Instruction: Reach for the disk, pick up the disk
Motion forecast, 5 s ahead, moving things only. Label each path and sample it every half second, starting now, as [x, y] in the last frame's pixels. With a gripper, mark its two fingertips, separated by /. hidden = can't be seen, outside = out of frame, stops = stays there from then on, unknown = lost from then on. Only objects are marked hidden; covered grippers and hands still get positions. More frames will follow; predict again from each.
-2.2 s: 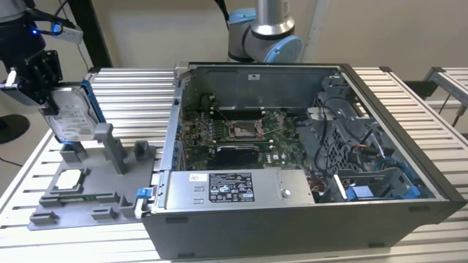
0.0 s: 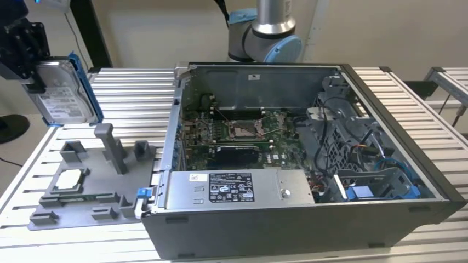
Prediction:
hard disk in blue caddy: [64, 91] [60, 84] [56, 77] [53, 70] [49, 62] [44, 54] [40, 46] [36, 38] [32, 31] [29, 25] [27, 22]
black robot gripper: [36, 91]/[40, 86] [31, 84]/[36, 79] [26, 76]/[32, 72] [22, 69]/[27, 64] [17, 60]/[23, 56] [12, 51]/[18, 47] [6, 41]/[13, 38] [3, 35]/[10, 32] outside outside outside

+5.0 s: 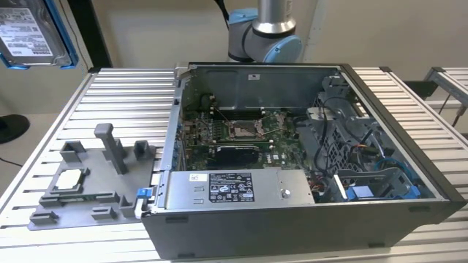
hard disk in blue caddy: [27, 22] [25, 19] [24, 18] [24, 18] [29, 18] [36, 18] [46, 18] [59, 18] [72, 18] [87, 18] [100, 18]
black robot gripper: outside outside outside outside outside [2, 9]/[7, 7] [10, 9]/[18, 7] [24, 9]/[31, 7] [39, 10]/[45, 7] [56, 10]/[61, 7] [71, 10]/[76, 7]

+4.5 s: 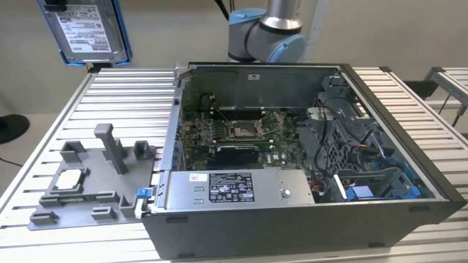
hard disk in blue caddy: [87, 18] [100, 18] [114, 18] [127, 18] [140, 18] [151, 18] [163, 18] [174, 18] [184, 18] [194, 18] [209, 18]
black robot gripper: [56, 10]/[61, 7] [71, 10]/[76, 7] [86, 10]/[91, 7] [101, 10]/[105, 7] [116, 10]/[119, 7] [129, 11]/[132, 8] [141, 11]/[144, 8] [153, 11]/[156, 8] [164, 11]/[167, 8] [176, 11]/[178, 8] [192, 11]/[193, 9]

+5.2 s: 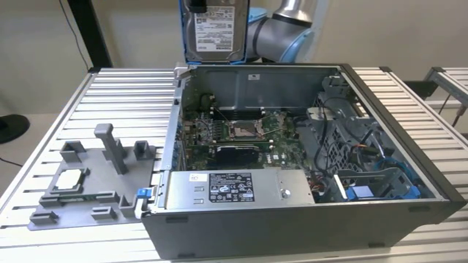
hard disk in blue caddy: [215, 18] [229, 18] [242, 18] [256, 19] [270, 19] [283, 19] [295, 19] [308, 19] [320, 19] [333, 20] [345, 20]
black robot gripper: [198, 12]/[200, 9] [213, 12]/[214, 9] [228, 12]/[229, 9] [243, 12]/[243, 9] [257, 12]/[257, 9] [271, 12]/[270, 9] [285, 12]/[284, 9] [298, 13]/[296, 10] [312, 13]/[309, 10] [325, 13]/[322, 10] [338, 13]/[335, 10]

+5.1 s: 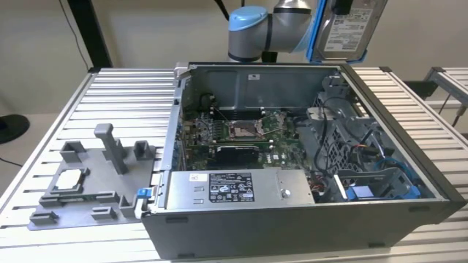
hard disk in blue caddy: [347, 20] [349, 21] [350, 22] [352, 22] [353, 23] [356, 26] [360, 29] [363, 31] [364, 32] stops
black robot gripper: [341, 13]/[337, 10] [342, 14]/[338, 11] [343, 15]/[340, 12] [345, 16]/[341, 13] [346, 17]/[342, 14] [349, 19]/[345, 16] [352, 22]/[348, 19] [355, 25]/[351, 21] [356, 26]/[352, 22] stops

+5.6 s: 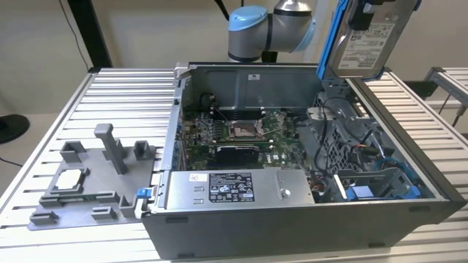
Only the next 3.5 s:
hard disk in blue caddy: [367, 35] [369, 37] [372, 39] [374, 41] [377, 43] [380, 45] [383, 48] [385, 50]
black robot gripper: [359, 28]/[355, 25] [361, 31]/[357, 27] [364, 33]/[360, 29] [366, 35]/[362, 31] [369, 37]/[365, 33] [372, 40]/[367, 36] [375, 43]/[370, 38] [377, 45]/[373, 41]

